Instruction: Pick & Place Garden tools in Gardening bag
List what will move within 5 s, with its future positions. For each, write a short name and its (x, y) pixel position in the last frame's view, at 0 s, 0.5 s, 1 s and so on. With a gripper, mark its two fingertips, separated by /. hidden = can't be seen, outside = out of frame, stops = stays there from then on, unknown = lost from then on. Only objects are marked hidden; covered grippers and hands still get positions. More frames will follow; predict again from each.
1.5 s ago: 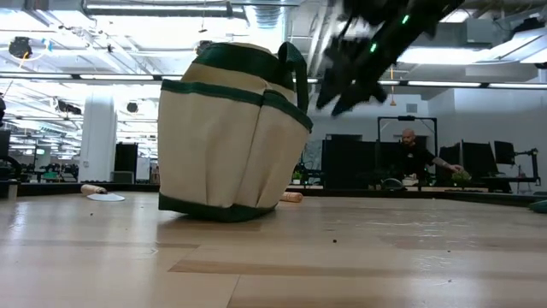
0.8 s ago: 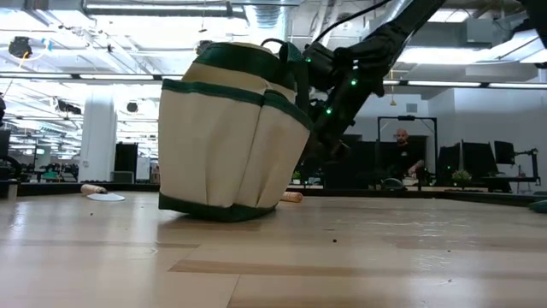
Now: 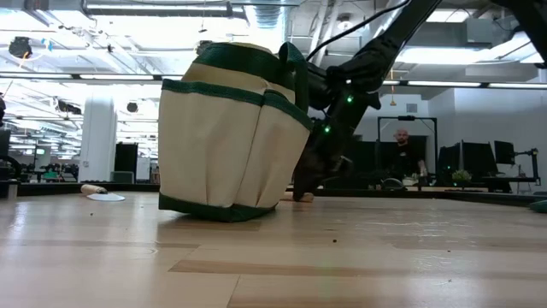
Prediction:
narrow wooden-handled trowel: (271, 196) (310, 158) (349, 120) hidden hidden hidden hidden hidden hidden hidden hidden
robot's right gripper: (299, 207)/(303, 207) (329, 181)/(332, 182) (374, 118)/(375, 120) (427, 85)/(426, 88) (413, 3)/(409, 9) outside outside outside outside outside outside

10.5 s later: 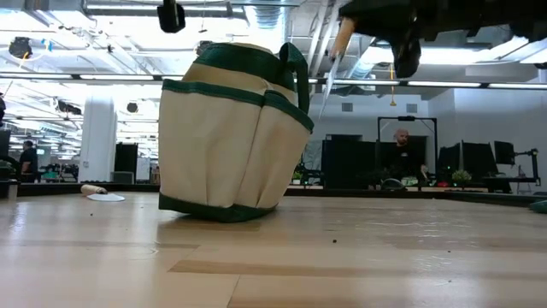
narrow wooden-handled trowel: (337, 59) (313, 69) (328, 77) (310, 72) (303, 67) (304, 70) (296, 87) (280, 109) (277, 117) stops
beige and green gardening bag: (233, 133) (233, 133) (233, 133) (228, 132) (227, 132) (230, 132) (228, 132) (215, 131) (209, 130) stops
robot's left gripper: outside outside outside outside outside outside outside outside outside outside (153, 88)/(166, 75)
robot's right gripper: (339, 15)/(339, 23) (317, 21)/(317, 27) (327, 34)/(327, 39) (310, 31)/(309, 36) (309, 17)/(308, 22) (307, 31)/(306, 35) (296, 46)/(295, 50) (275, 75)/(274, 78) (267, 79)/(267, 84) (281, 44)/(278, 62) (323, 27)/(325, 45)

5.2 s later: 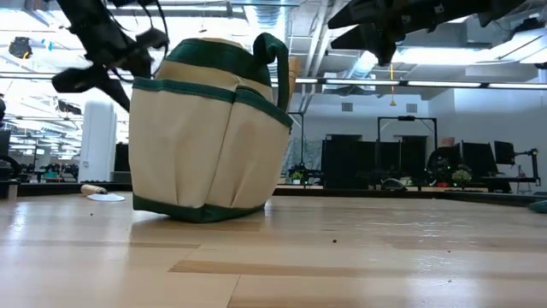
wide wooden-handled trowel: (103, 193) (103, 193) (103, 193) (103, 193) (103, 193) (103, 193) (104, 193) (149, 122) (171, 35) (170, 20) (163, 35)
robot's left gripper: (136, 113)/(151, 105) (114, 144)/(137, 140) (77, 166)/(112, 163) (78, 171)/(108, 169) (74, 186)/(104, 185) (86, 195)/(110, 194) (96, 192)/(102, 192) (176, 107)/(179, 104) outside outside outside
robot's right gripper: (328, 25)/(331, 43) (328, 27)/(332, 48) (331, 31)/(333, 51) (332, 28)/(332, 49) (330, 34)/(331, 53) (332, 40)/(333, 59) (333, 37)/(333, 56) (332, 35)/(332, 54) (324, 7)/(326, 31) (323, 11)/(327, 38) (323, 11)/(328, 38)

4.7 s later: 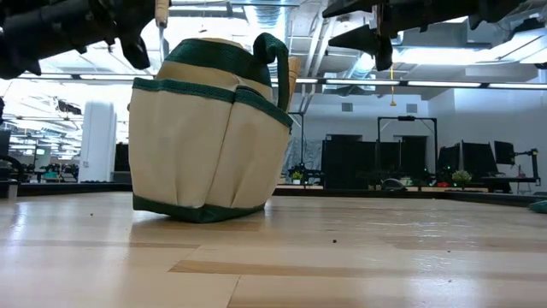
wide wooden-handled trowel: (162, 33) (167, 39) (184, 55) (192, 79) (193, 87) hidden hidden hidden hidden hidden hidden
robot's left gripper: outside outside (192, 33)/(190, 29) (199, 57)/(197, 52) (197, 66)/(195, 61) (199, 69)/(194, 59) (199, 57)/(187, 27) (177, 2)/outside outside outside outside
robot's right gripper: (323, 14)/(328, 40) (323, 11)/(328, 38) (323, 11)/(328, 38) (324, 6)/(328, 34) (325, 2)/(328, 31) (325, 1)/(328, 30) (325, 1)/(328, 30) (332, 25)/(342, 47) (413, 69)/(429, 84) (522, 135)/(487, 141) outside/(525, 180)

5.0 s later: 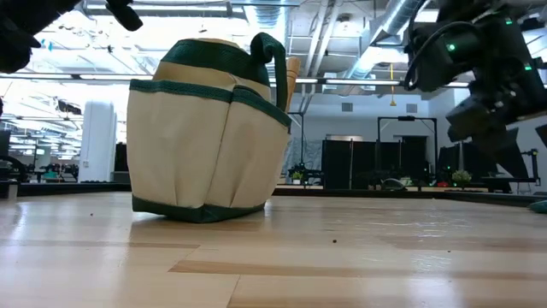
green-handled pruning shears: (545, 207) (545, 207) (545, 207) (545, 207) (545, 207) (531, 204) (491, 196) (412, 204) (412, 204) (417, 203) (377, 111)
robot's right gripper: outside/(525, 180) outside/(518, 210) (485, 206)/(484, 206) (516, 170)/(504, 170) outside/(541, 196) (537, 208)/(525, 205) (459, 201)/(459, 201) (395, 186)/(394, 186) (377, 209)/(372, 208) (371, 204)/(371, 204) (339, 83)/(341, 85)

